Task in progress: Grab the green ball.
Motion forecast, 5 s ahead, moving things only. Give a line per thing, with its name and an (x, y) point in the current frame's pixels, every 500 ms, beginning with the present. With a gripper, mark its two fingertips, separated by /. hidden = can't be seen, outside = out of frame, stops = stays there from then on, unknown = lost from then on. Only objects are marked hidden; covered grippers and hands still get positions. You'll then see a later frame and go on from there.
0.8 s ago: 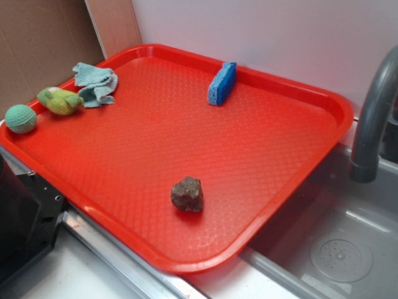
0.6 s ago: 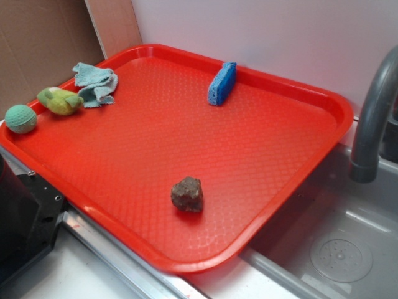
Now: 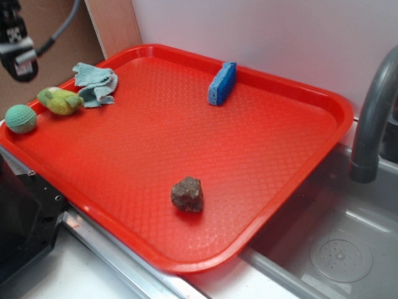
green dimpled ball: (21, 119) (21, 119) (21, 119) (21, 119) (27, 118) (28, 121) (24, 127) (22, 129) stops
robot's right gripper: (6, 48)/(30, 70) (10, 61)/(30, 87) (7, 71)/(22, 97) (0, 90)/(4, 120) (22, 107)/(23, 135) (35, 117)/(35, 134) (27, 106)/(28, 115) (58, 49)/(65, 55) (19, 69)/(24, 83) (16, 106)/(18, 132) (27, 130)/(33, 148)

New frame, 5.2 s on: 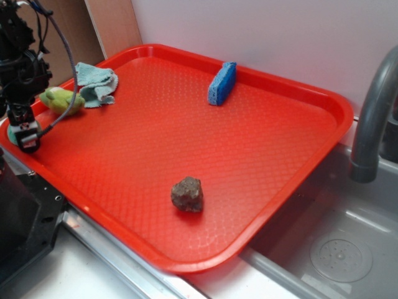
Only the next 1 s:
green dimpled ball: (24, 131) (50, 73) (85, 29)
robot's right gripper: (26, 129)/(33, 145) (54, 72)/(64, 84) (83, 31)/(102, 39)

